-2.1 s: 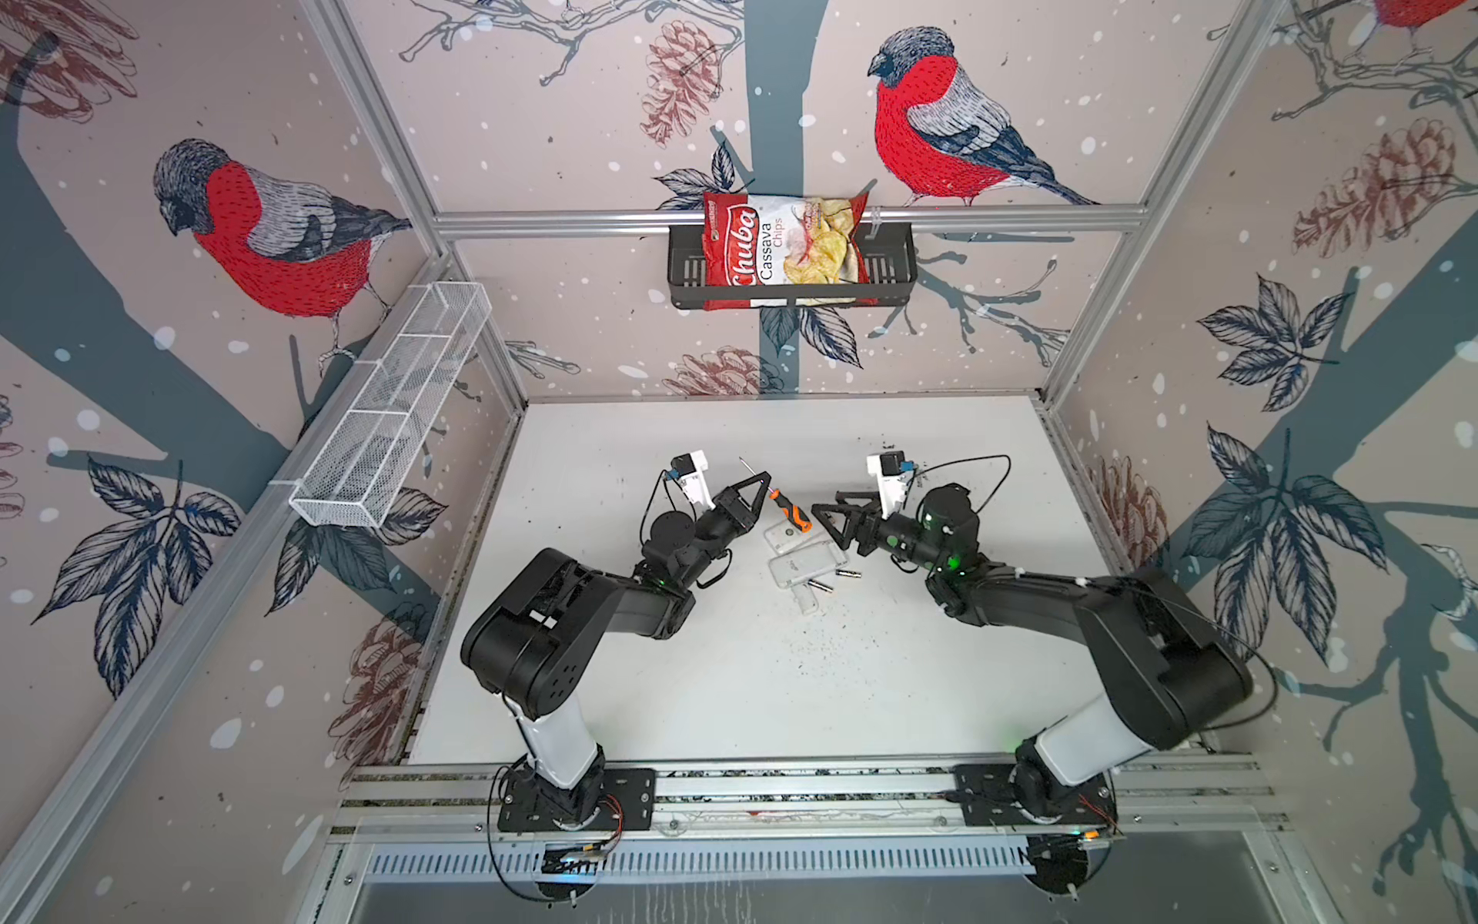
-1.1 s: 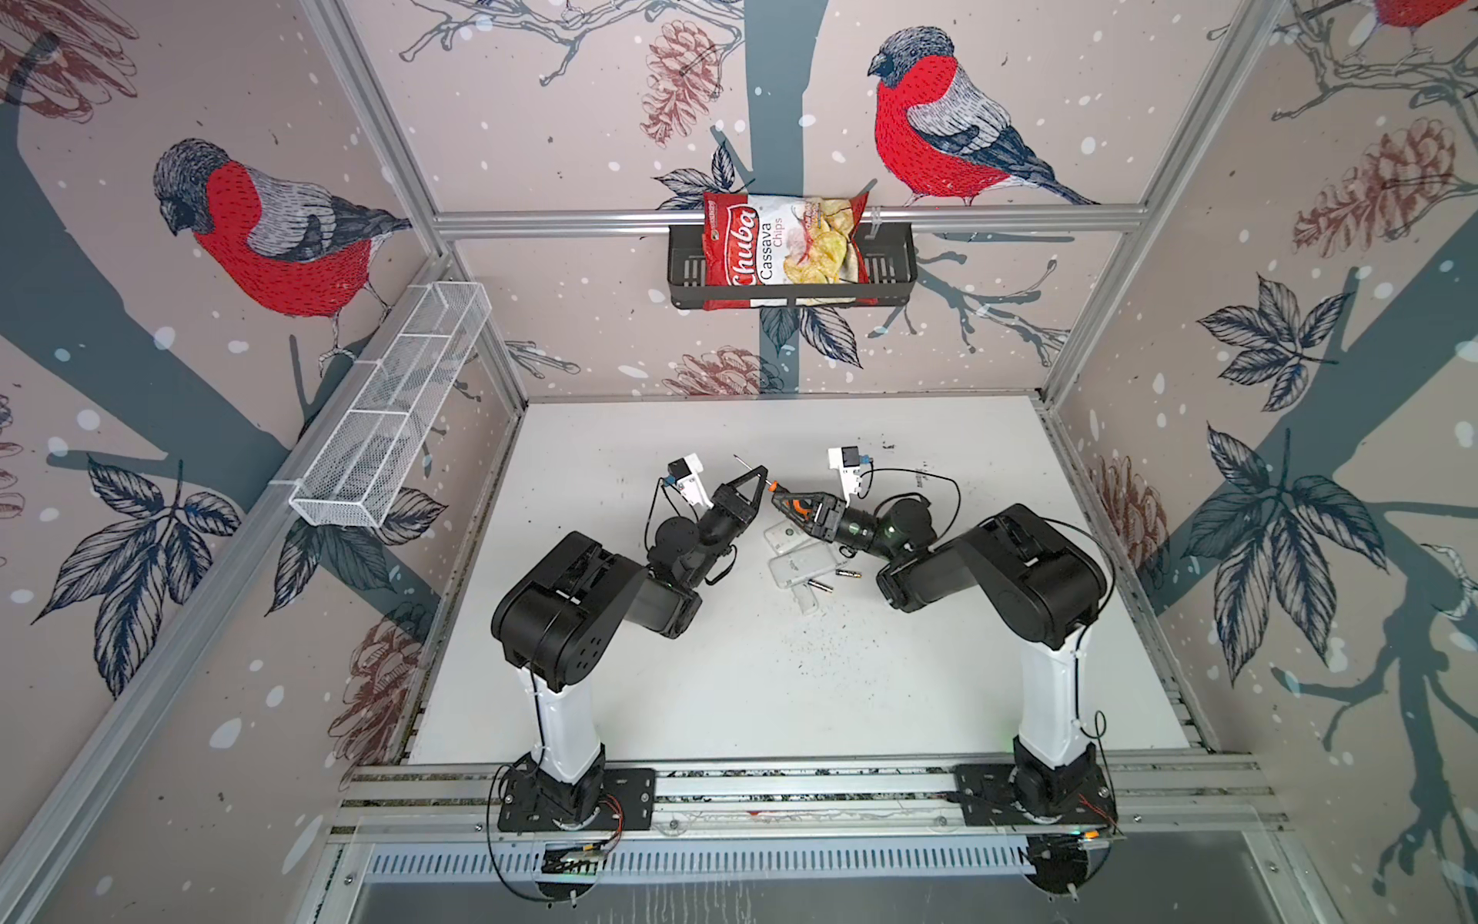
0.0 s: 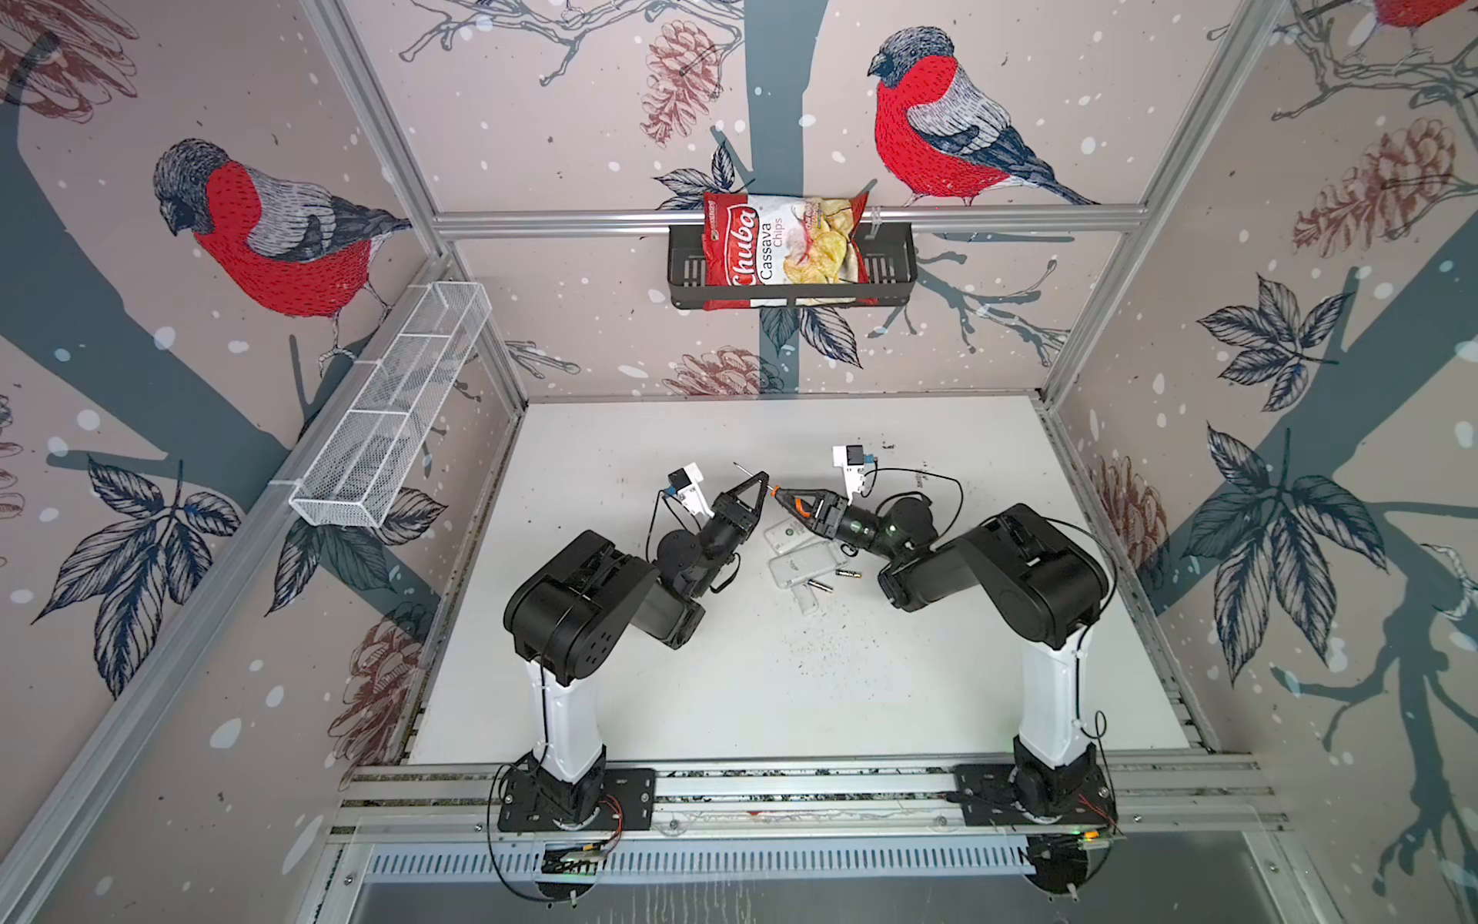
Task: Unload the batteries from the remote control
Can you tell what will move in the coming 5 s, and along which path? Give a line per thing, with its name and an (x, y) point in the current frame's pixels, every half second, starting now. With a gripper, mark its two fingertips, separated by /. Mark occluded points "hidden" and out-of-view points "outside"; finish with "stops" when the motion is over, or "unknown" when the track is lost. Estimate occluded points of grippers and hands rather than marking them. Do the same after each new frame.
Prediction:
orange and black screwdriver: (790, 497) (797, 494) (824, 476) (841, 493) (854, 504) (863, 513) (867, 518) stops
robot's left gripper: (766, 477)/(766, 476) (766, 484)/(770, 477) (721, 505)/(751, 497) (728, 532)/(769, 534) (745, 552)/(787, 562) (749, 540)/(789, 548) (735, 529)/(775, 538) (727, 510)/(768, 516) (756, 503)/(791, 510) (765, 511)/(795, 516) (764, 511)/(796, 517)
robot's right gripper: (778, 492)/(778, 492) (788, 490)/(788, 490) (824, 480)/(830, 480) (841, 494)/(848, 494) (853, 512)/(861, 512) (855, 510)/(863, 510) (856, 514)/(864, 514) (863, 526)/(871, 525) stops

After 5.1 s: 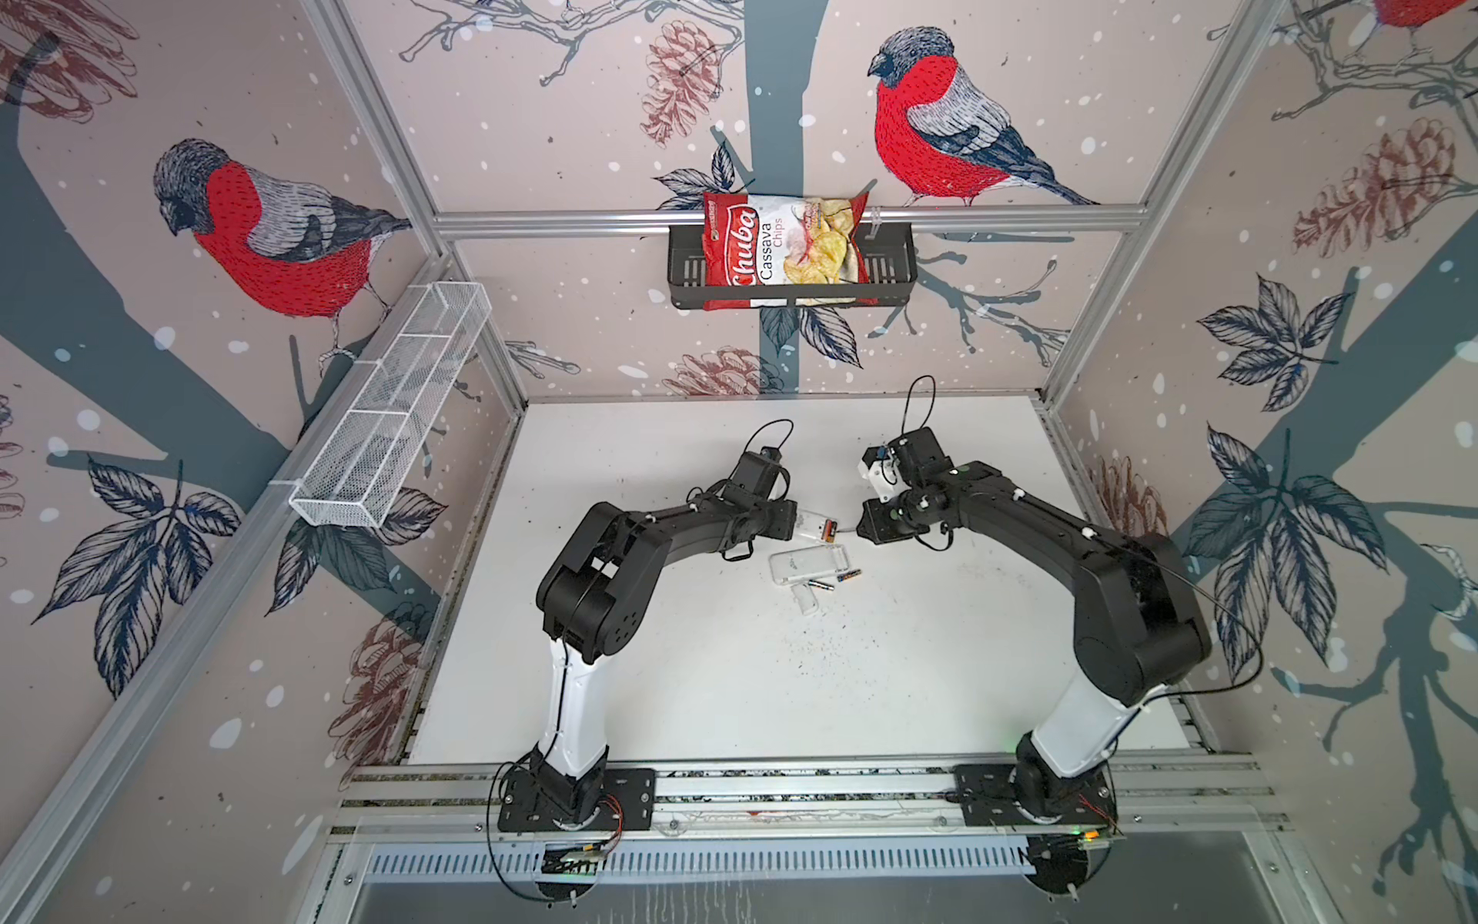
orange and black screwdriver: (866, 529) (861, 531) (859, 534) (862, 535) (866, 532) (864, 535) (856, 532) (849, 529) (845, 534) (840, 540) (834, 542)
black battery: (827, 529) (827, 529) (824, 529) (824, 529) (824, 529) (824, 529) (819, 531) (812, 528) (808, 532) (800, 538) (784, 542)
robot's right gripper: (858, 532)/(867, 530) (852, 535)/(861, 534) (851, 536)/(859, 535) (853, 538)/(861, 538) (859, 535)/(867, 536) (854, 539)/(860, 540) (847, 536)/(854, 537) (838, 529)/(845, 530) (838, 539)/(844, 539) (832, 542)/(838, 542) (825, 546)/(832, 545)

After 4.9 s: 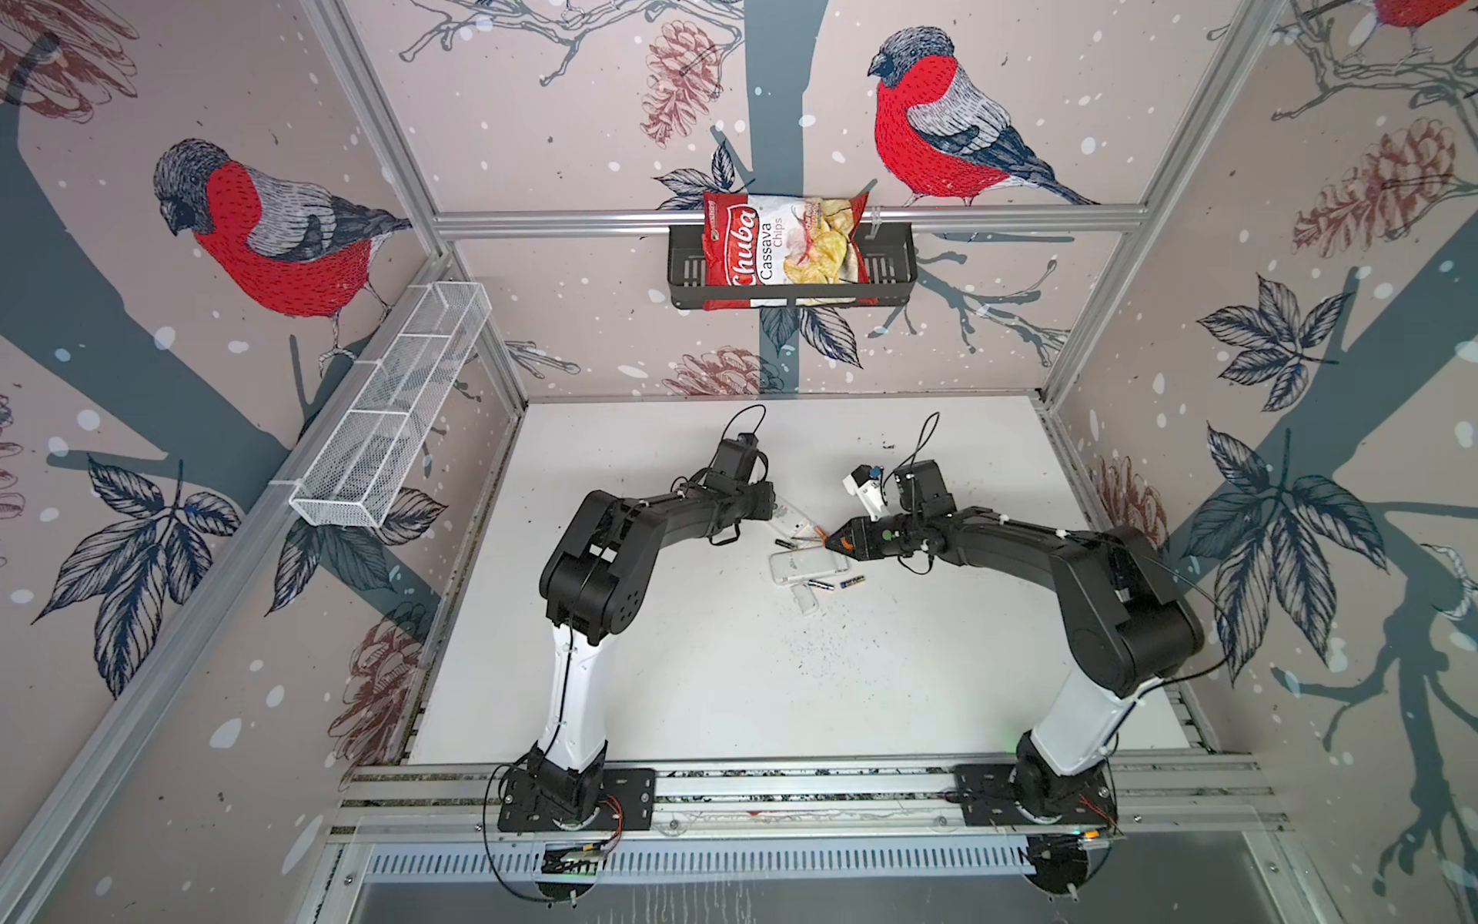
orange and black screwdriver: (834, 543) (836, 541) (868, 517) (921, 534) (911, 540) (866, 549) (854, 557) (859, 555) (865, 548) (870, 508) (872, 486)
orange battery: (822, 534) (822, 534) (824, 536) (824, 536) (824, 536) (824, 536) (824, 536) (827, 535) (833, 521) (837, 503) (839, 488)
robot's left gripper: (755, 497)/(775, 498) (751, 496)/(772, 497) (725, 477)/(774, 479) (697, 499)/(747, 498) (683, 504)/(734, 499) stops
robot's right gripper: (826, 544)/(832, 544) (829, 540)/(835, 539) (867, 518)/(875, 518) (913, 534)/(922, 537) (906, 533)/(915, 535) (857, 543)/(866, 542) (841, 562)/(849, 561) (848, 557)/(856, 556) (857, 550)/(865, 549) (884, 496)/(891, 498) (860, 486)/(867, 487)

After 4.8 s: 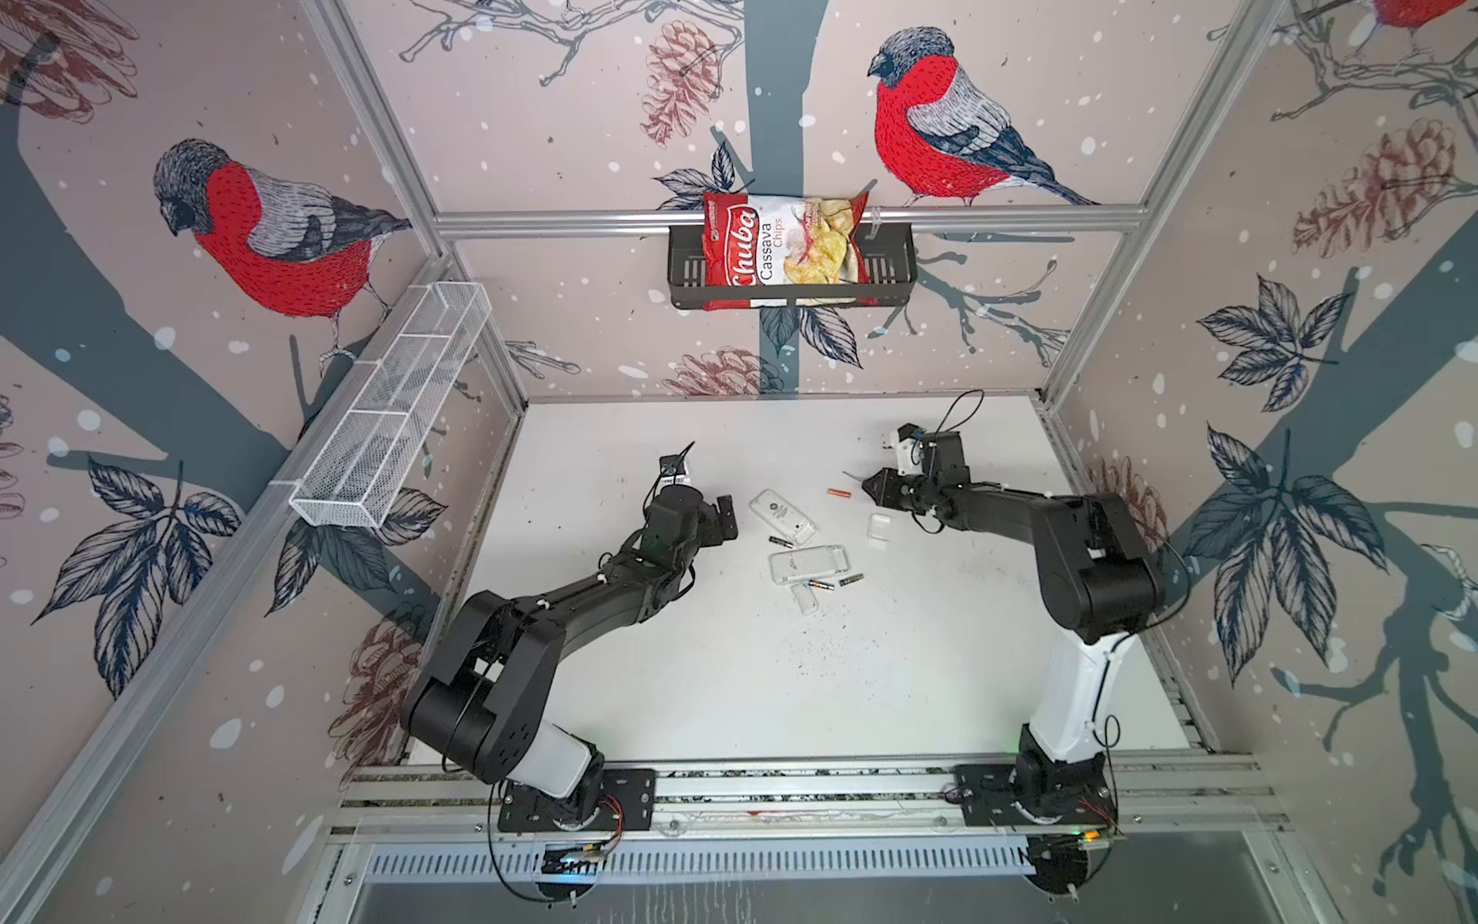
orange and black screwdriver: (873, 483) (873, 491) (906, 507) (921, 532) (911, 538) (903, 543) stops
robot's left gripper: (678, 505)/(729, 499) (677, 510)/(728, 503) (675, 508)/(727, 501) (663, 519)/(716, 511) (638, 529)/(691, 515) (594, 514)/(650, 491) (543, 534)/(599, 518) (554, 536)/(611, 523) (574, 532)/(632, 528) (558, 522)/(616, 511) (556, 524)/(613, 512)
robot's right gripper: (863, 485)/(870, 486) (861, 491)/(868, 492) (877, 484)/(885, 486) (911, 530)/(919, 534) (906, 539)/(923, 546) (955, 491)/(1008, 509) (980, 514)/(1041, 531) (996, 527)/(1058, 547) (987, 526)/(1049, 541) (998, 498)/(1057, 516) (988, 506)/(1046, 522)

